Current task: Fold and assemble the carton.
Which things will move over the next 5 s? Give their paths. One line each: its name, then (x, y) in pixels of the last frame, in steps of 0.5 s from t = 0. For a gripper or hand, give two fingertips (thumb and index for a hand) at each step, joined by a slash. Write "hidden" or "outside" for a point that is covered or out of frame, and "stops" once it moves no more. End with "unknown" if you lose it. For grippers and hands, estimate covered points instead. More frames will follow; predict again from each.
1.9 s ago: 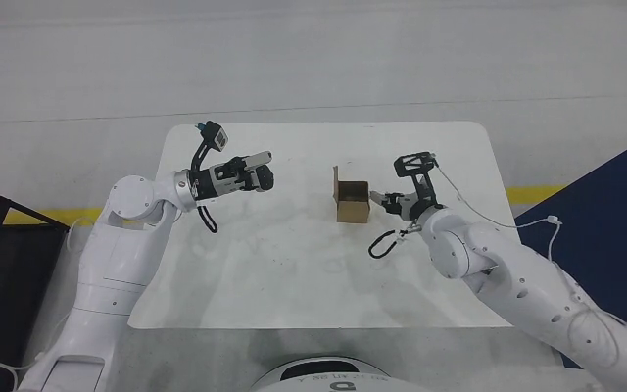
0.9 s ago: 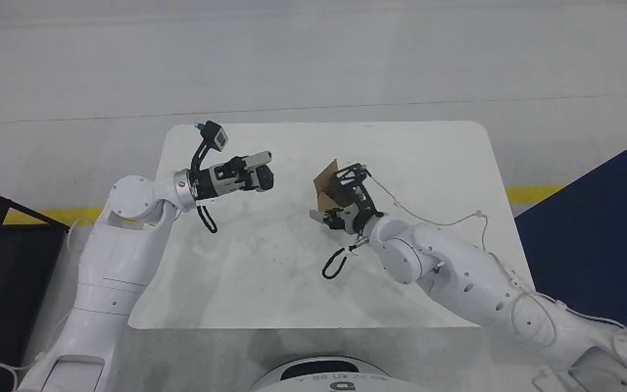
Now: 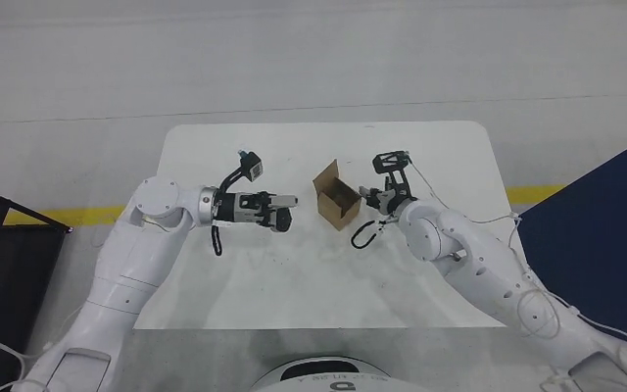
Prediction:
small brown cardboard carton: (337, 198) (328, 203) (323, 205) (319, 205) (326, 203) (332, 202) (338, 200) (342, 199) (346, 199) (345, 199) (349, 195)
robot's left gripper: (290, 220)/(293, 198) (296, 216)/(313, 197) (296, 213)/(311, 199) (294, 210)/(307, 196) (293, 209)/(306, 195) (290, 208)/(306, 195) (291, 205)/(316, 196) (317, 203)/(334, 200) (314, 204)/(345, 199) (326, 203)/(346, 202) (333, 196)/(343, 195)
robot's right gripper: (356, 190)/(388, 184) (346, 194)/(374, 190) (339, 208)/(366, 211) (328, 199)/(359, 203) (331, 205)/(339, 205) (346, 197)/(346, 197) (346, 186)/(382, 200) (348, 197)/(377, 211) (342, 202)/(368, 211) (347, 203)/(368, 212) (366, 190)/(388, 201)

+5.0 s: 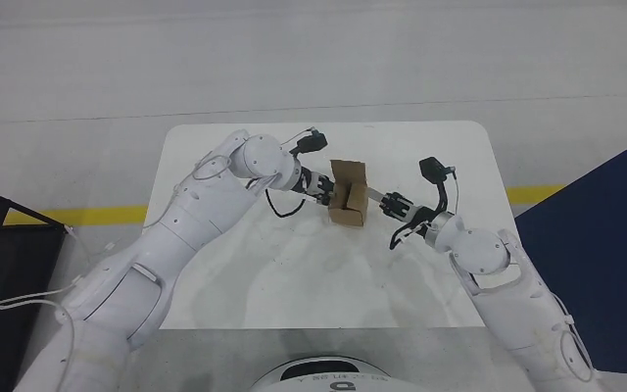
small brown cardboard carton: (349, 195) (345, 198) (341, 204) (338, 210) (336, 215) (333, 215) (332, 216) stops
robot's left gripper: (333, 196)/(343, 195) (295, 197)/(332, 196) (282, 216)/(322, 229) (279, 207)/(320, 219) (279, 205)/(320, 215) (279, 204)/(319, 214) (278, 209)/(316, 218) (276, 209)/(314, 218) (274, 207)/(313, 216) (280, 205)/(320, 213) (266, 200)/(304, 204)
robot's right gripper: (366, 190)/(388, 201) (379, 168)/(405, 183) (347, 156)/(365, 164) (334, 185)/(348, 186) (327, 202)/(354, 194) (331, 209)/(359, 200) (335, 204)/(354, 202) (337, 203)/(356, 203) (335, 205)/(354, 204) stops

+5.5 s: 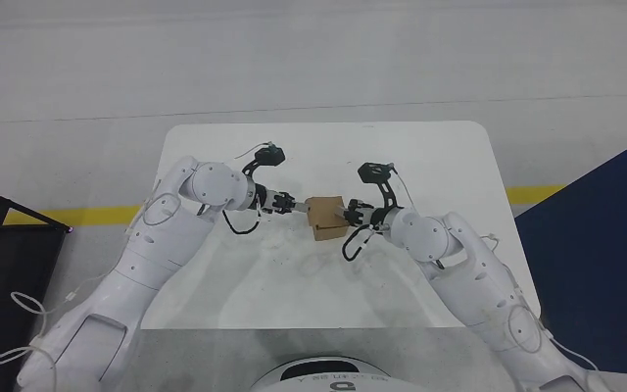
robot's left gripper: (272, 202)/(312, 210) (277, 203)/(316, 210) (268, 200)/(307, 206) (271, 203)/(310, 211) (269, 199)/(309, 205) (265, 195)/(308, 201) (260, 200)/(308, 207) (262, 203)/(312, 212) (245, 196)/(295, 198) (255, 208)/(304, 211) (259, 207)/(308, 210)
robot's right gripper: (332, 209)/(350, 208) (328, 211)/(346, 211) (327, 210)/(345, 211) (326, 209)/(344, 211) (326, 208)/(344, 210) (326, 207)/(344, 209) (324, 207)/(343, 209) (321, 208)/(340, 209) (323, 209)/(338, 210) stops

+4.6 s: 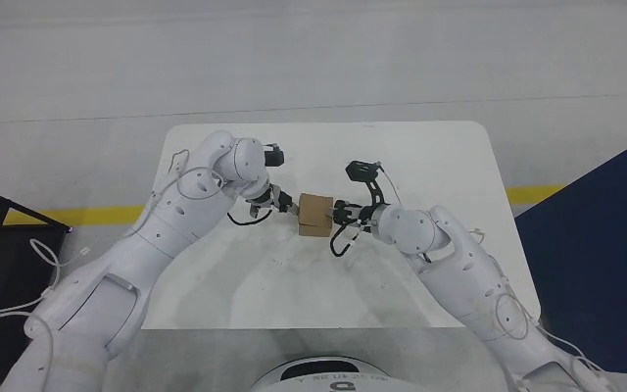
robot's left gripper: (255, 208)/(305, 212) (258, 205)/(308, 208) (260, 202)/(310, 206) (259, 203)/(309, 205) (258, 203)/(307, 205) (254, 205)/(304, 206) (243, 206)/(291, 202) (246, 205)/(295, 203) (246, 206)/(295, 205) (246, 211)/(294, 208) (242, 209)/(290, 204)

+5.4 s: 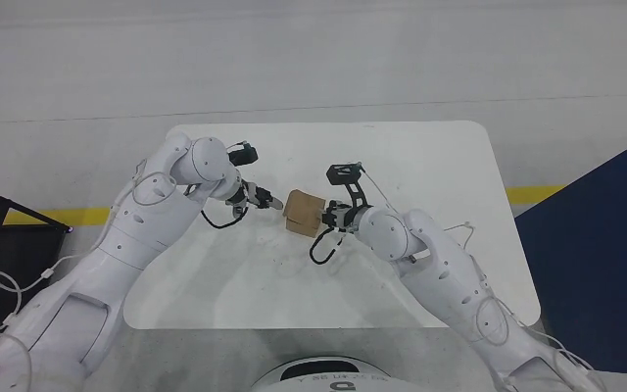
robot's left gripper: (240, 210)/(288, 204) (245, 208)/(293, 204) (249, 206)/(297, 203) (248, 206)/(296, 203) (250, 206)/(298, 203) (254, 206)/(301, 203) (250, 206)/(297, 203) stops

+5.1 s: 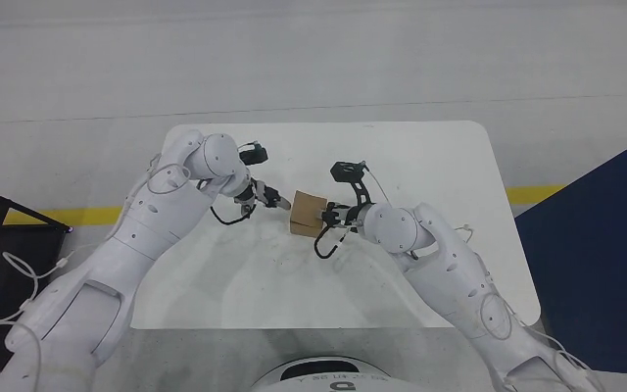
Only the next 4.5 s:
small brown cardboard carton: (309, 214) (308, 215) (308, 216) (307, 215) (307, 215) (307, 215) (307, 215) (307, 215) (307, 215) (313, 196)
robot's left gripper: (248, 209)/(295, 205) (253, 205)/(299, 199) (256, 213)/(301, 208) (253, 211)/(299, 207) (257, 204)/(301, 198) (258, 186)/(279, 160) (258, 194)/(274, 165) (261, 198)/(276, 169) (264, 200)/(277, 170) (259, 195)/(273, 166)
robot's right gripper: (313, 212)/(327, 212) (314, 212)/(327, 212) (315, 212)/(328, 212) (317, 208)/(330, 209) (333, 191)/(336, 192) (312, 199)/(313, 199) (312, 202)/(312, 202) (313, 203)/(314, 203) (293, 239)/(293, 239) (321, 214)/(322, 213)

